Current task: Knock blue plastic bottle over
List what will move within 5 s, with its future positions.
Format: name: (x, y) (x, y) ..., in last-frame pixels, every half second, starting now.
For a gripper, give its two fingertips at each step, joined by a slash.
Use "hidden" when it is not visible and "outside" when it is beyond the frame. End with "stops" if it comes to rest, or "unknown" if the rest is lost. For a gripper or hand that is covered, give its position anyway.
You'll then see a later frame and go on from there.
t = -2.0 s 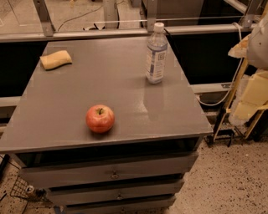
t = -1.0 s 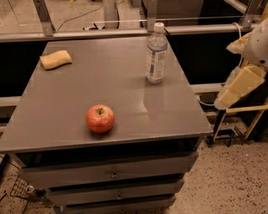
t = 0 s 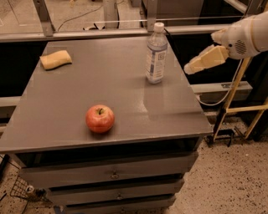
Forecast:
clear plastic bottle with blue label: (157, 55) (157, 55) (157, 55) (157, 55) (157, 55) (157, 55) (157, 55) (157, 55) (158, 54) (164, 50) (164, 49)
robot gripper with yellow fingers: (186, 70)/(212, 36) (177, 62)/(203, 33) (167, 54)/(194, 31) (158, 52)/(185, 29) (152, 51)/(179, 29) (147, 52)/(173, 31) (143, 56)/(167, 33) (143, 56)/(162, 37) (145, 53)/(153, 43) (152, 51)/(159, 41) (154, 52)/(158, 41)

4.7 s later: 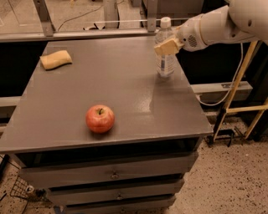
clear plastic bottle with blue label: (165, 49) (164, 49) (162, 50) (154, 55) (148, 58) (146, 60) (141, 62) (136, 64) (132, 64) (128, 65) (128, 66)
robot gripper with yellow fingers: (155, 50)/(161, 40) (154, 53)/(157, 41) (153, 57)/(152, 43) (148, 64)/(144, 49) (144, 68)/(139, 53) (142, 70)/(136, 55) (138, 73)/(131, 58) (133, 76)/(125, 62) (129, 78)/(120, 63) (125, 79)/(116, 65) (126, 81)/(112, 63)

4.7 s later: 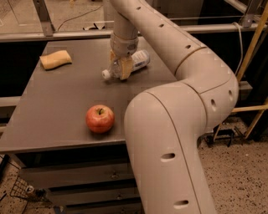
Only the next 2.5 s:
clear plastic bottle with blue label: (127, 65) (128, 66) (130, 68) (131, 69) stops
robot gripper with yellow fingers: (124, 79)/(115, 65) (127, 81)/(111, 62) (131, 83)/(108, 58) (135, 85)/(108, 54) (147, 88)/(123, 51) (157, 91)/(136, 51)

